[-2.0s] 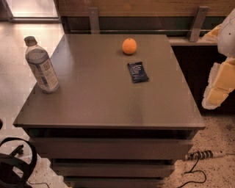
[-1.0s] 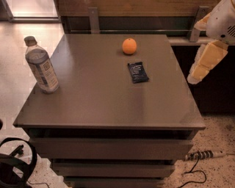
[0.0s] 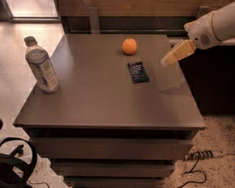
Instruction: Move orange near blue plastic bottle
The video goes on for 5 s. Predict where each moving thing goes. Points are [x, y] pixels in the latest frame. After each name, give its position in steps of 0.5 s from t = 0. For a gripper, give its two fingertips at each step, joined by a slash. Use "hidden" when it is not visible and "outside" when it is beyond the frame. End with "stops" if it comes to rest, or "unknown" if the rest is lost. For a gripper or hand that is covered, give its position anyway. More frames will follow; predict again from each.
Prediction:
robot gripper: [163, 63]/[185, 26] [155, 60]/[178, 29] [152, 59]/[176, 28] [145, 57]/[168, 29] [141, 55]/[164, 31] [135, 54]/[157, 32] [128, 54]/[148, 33] [125, 53]/[142, 35] [123, 50]/[130, 40] [123, 49]/[128, 41] [122, 49]/[127, 41]

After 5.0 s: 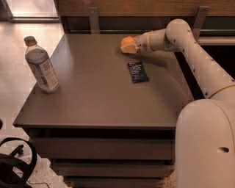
orange: [128, 44] [127, 42] [127, 36] [124, 41] [116, 50] [105, 55] [94, 61] [86, 71] [77, 78] [71, 82] [68, 83]
robot gripper: [122, 49]/[127, 41] [121, 47]/[126, 38] [120, 43]/[125, 33] [117, 47]/[122, 37] [108, 56]/[114, 45] [98, 61]/[104, 50] [87, 69]/[94, 55] [78, 79]/[85, 65] [70, 87]/[76, 72] [64, 91]/[71, 76] [61, 92]/[68, 76]

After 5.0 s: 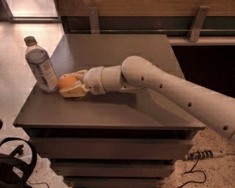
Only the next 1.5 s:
robot gripper: [61, 92]/[68, 76] [61, 92]/[67, 76] [59, 96]/[70, 74] [57, 101]/[72, 71]

